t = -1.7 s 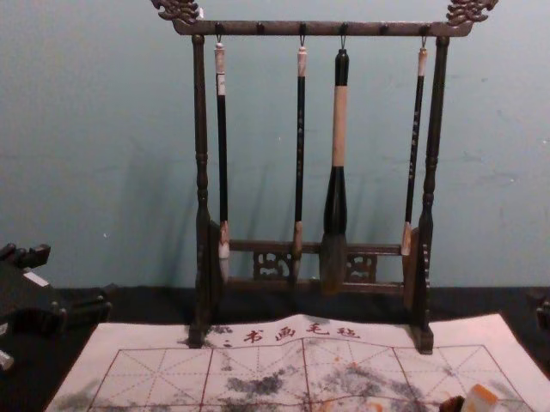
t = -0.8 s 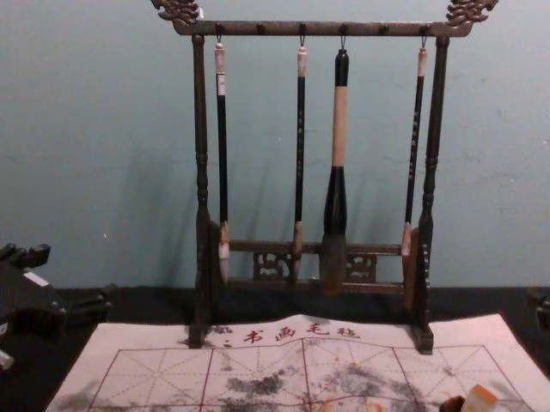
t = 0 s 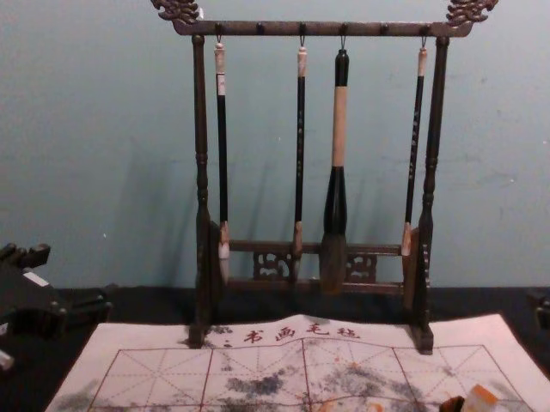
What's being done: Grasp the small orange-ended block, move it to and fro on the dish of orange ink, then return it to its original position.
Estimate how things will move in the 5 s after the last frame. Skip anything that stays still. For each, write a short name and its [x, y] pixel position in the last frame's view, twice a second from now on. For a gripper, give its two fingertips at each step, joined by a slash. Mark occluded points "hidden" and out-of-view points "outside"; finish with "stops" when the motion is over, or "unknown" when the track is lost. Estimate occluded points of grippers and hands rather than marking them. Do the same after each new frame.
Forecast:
robot's right gripper: [535, 295]/outside [541, 279]/outside [535, 284]/outside [481, 369]/[527, 312] outside/[501, 359] outside/[500, 363] outside/[500, 368] outside/[500, 368] [459, 409]/[491, 374] [474, 397]/[484, 386] [478, 395]/[484, 389]

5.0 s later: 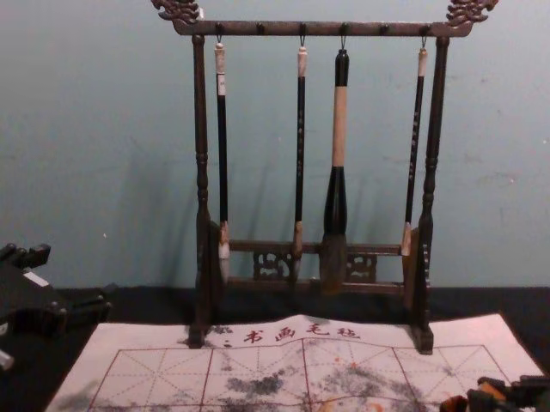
small orange-ended block: [480, 409] [482, 404] [476, 391] [457, 366] [438, 340] [411, 343] [371, 389] [352, 402] [338, 407] [325, 410] [320, 406]
robot's right gripper: [478, 395]/[484, 389] [479, 392]/[485, 386] [483, 381]/[488, 375] [495, 343]/[501, 338] [472, 282]/[478, 277] [410, 316]/[415, 310] [366, 374]/[370, 366] [347, 388]/[351, 379] [332, 403]/[335, 394] outside/[322, 405] [309, 403]/[313, 394]

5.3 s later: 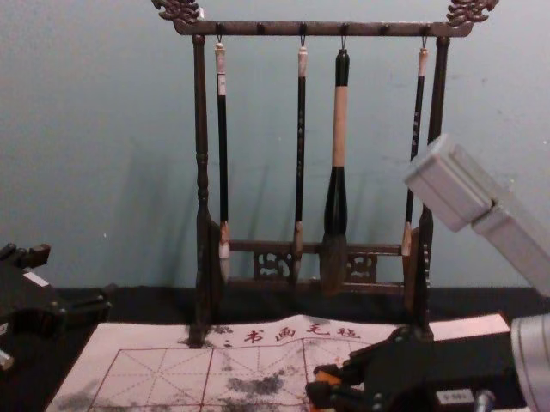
small orange-ended block: [321, 402] [353, 401] [360, 409] [339, 410] [323, 409] [337, 397] [330, 402] [323, 407] [319, 410] [327, 404] [342, 404]
robot's right gripper: [315, 389]/[319, 381] [347, 385]/[351, 377] [354, 407]/[357, 398] outside/[336, 408] [316, 405]/[319, 396] [331, 379]/[335, 371] [349, 393]/[353, 384] outside/[335, 406] outside/[307, 406] [309, 394]/[312, 385] [339, 393]/[343, 385]

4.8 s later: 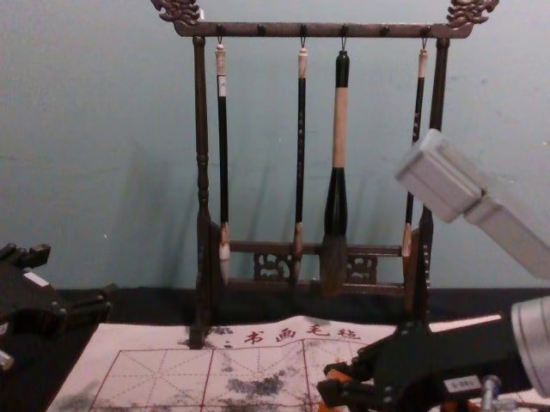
small orange-ended block: [332, 401] [358, 408] [368, 409] [353, 410] [351, 409] [360, 398] [385, 375] [410, 351] [474, 359] [491, 379] [492, 395]
robot's right gripper: [327, 390]/[331, 382] [353, 399]/[356, 390] [358, 400]/[361, 391] outside [333, 408]/[335, 398] [352, 396]/[355, 387] [361, 375]/[364, 366] [412, 332]/[416, 324] [486, 334]/[490, 326] [495, 359]/[499, 352] [492, 379]/[496, 371]

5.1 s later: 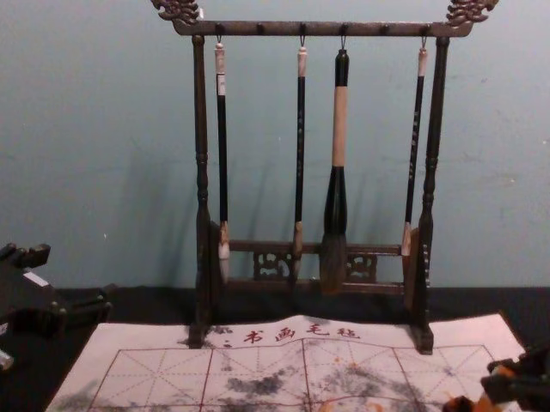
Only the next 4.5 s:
small orange-ended block: [492, 398] [488, 401] [484, 404] [481, 407] stops
robot's right gripper: [491, 382]/[495, 374] [483, 392]/[486, 384] [476, 394]/[480, 387] [477, 394]/[480, 387] [472, 401]/[481, 381] outside/[485, 368] [451, 356]/[491, 302] [508, 297]/outside [547, 349]/outside [545, 347]/outside

